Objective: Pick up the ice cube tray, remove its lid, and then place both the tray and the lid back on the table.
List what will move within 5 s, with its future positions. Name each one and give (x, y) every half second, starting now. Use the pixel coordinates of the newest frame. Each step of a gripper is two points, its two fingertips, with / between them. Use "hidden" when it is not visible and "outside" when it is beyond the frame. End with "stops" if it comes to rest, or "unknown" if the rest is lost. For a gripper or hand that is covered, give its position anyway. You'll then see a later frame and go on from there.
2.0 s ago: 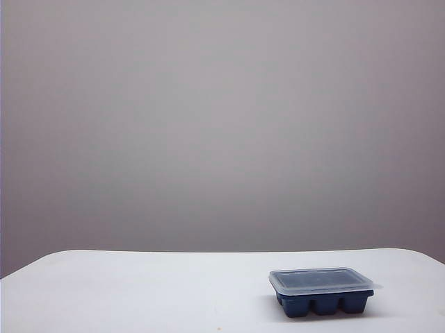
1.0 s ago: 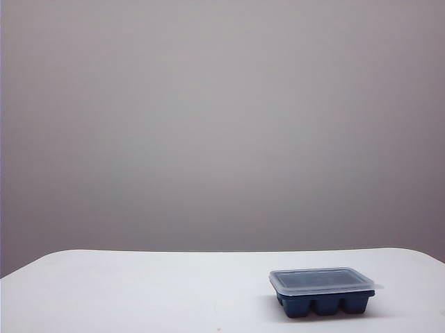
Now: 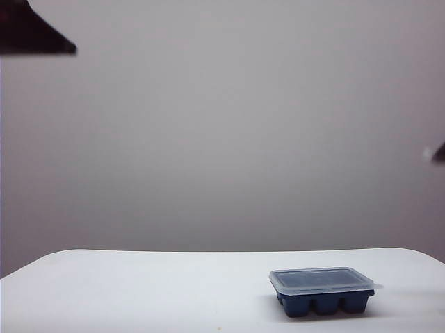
dark blue ice cube tray: (323, 294) (323, 294) (323, 294) (323, 294) (314, 278) (270, 205) (218, 137) (203, 125) (198, 131) (199, 140) (197, 143)
clear plastic lid: (322, 280) (322, 280) (322, 280) (323, 280) (313, 265) (271, 194) (221, 125) (207, 114) (202, 120) (202, 129) (200, 132)
robot's left gripper: (69, 49)/(73, 48) (128, 105)/(134, 103) (156, 107)/(162, 107) (155, 108)/(165, 108) (154, 112)/(165, 112) (151, 110)/(171, 110) (162, 108)/(173, 108) (182, 122)/(199, 121) (183, 123)/(201, 124) (181, 136)/(202, 144) (181, 139)/(202, 147)
robot's right gripper: (436, 155)/(437, 156) (394, 238)/(405, 249) (362, 271)/(374, 282) (359, 277)/(371, 289) (357, 276)/(359, 279) (320, 164)/(320, 168) (247, 134)/(246, 138) (243, 136)/(243, 140) (238, 142)/(238, 146) (237, 149)/(238, 154) (236, 152)/(237, 157)

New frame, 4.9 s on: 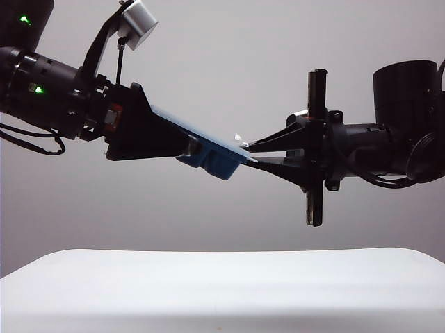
dark blue ice cube tray: (197, 143) (197, 142) (197, 140) (195, 134) (193, 131) (192, 132) (194, 133) (196, 133) (196, 133) (194, 134) (192, 136)
clear plastic lid: (200, 133) (201, 132) (201, 131) (198, 125) (196, 122) (195, 122) (198, 123) (200, 123) (200, 123) (197, 124) (195, 126)
robot's left gripper: (181, 139)/(202, 147) (184, 141)/(197, 146) (184, 140)/(197, 146) (181, 129)/(196, 136) (180, 129)/(196, 136) (179, 132)/(195, 139) (181, 132)/(197, 139) (182, 131)/(198, 139) (182, 131)/(197, 139) (180, 131)/(196, 141) (178, 133)/(193, 144)
robot's right gripper: (236, 152)/(237, 157) (236, 152)/(237, 157) (241, 136)/(241, 157) (261, 131)/(261, 163) (248, 131)/(248, 154) (245, 141)/(245, 146) (244, 133)/(243, 153) (244, 139)/(244, 148) (245, 141)/(245, 146) (245, 138)/(245, 150) (246, 134)/(245, 152)

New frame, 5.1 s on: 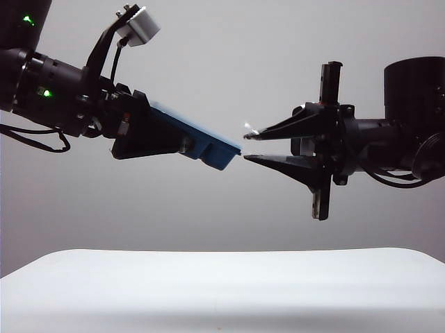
dark blue ice cube tray: (191, 137) (192, 137) (192, 139) (191, 140) (188, 136) (184, 131) (193, 142) (172, 163) (146, 178) (138, 213) (121, 266)
clear plastic lid: (195, 127) (196, 127) (195, 129) (195, 130) (192, 125) (188, 118) (184, 105) (244, 117) (281, 168) (296, 248) (311, 276)
robot's left gripper: (178, 133)/(194, 143) (179, 136)/(195, 145) (179, 136)/(194, 146) (178, 136)/(194, 146) (177, 136)/(192, 147) (176, 130)/(192, 140) (177, 141)/(192, 151) (167, 163)/(181, 176) (129, 153)/(134, 159) (137, 215)/(137, 222) (133, 223)/(137, 236)
robot's right gripper: (247, 137)/(246, 156) (251, 144)/(251, 162) (250, 145)/(251, 162) (246, 145)/(246, 161) (243, 152)/(243, 156) (240, 136)/(240, 138) (235, 105)/(235, 107) (298, 110)/(297, 112) (325, 164)/(325, 165) (338, 226)/(339, 227) (350, 251)/(364, 270)

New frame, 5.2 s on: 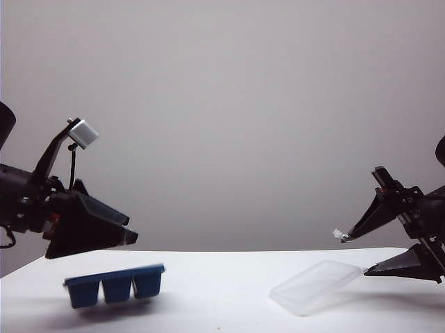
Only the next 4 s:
dark blue ice cube tray: (115, 286) (111, 294) (108, 300) stops
robot's left gripper: (130, 223)/(137, 241) (102, 193)/(126, 202) (20, 117)/(60, 124) outside outside outside outside outside outside
robot's right gripper: (347, 246)/(367, 274) (348, 196)/(359, 211) (407, 180)/(408, 180) outside outside outside outside stops

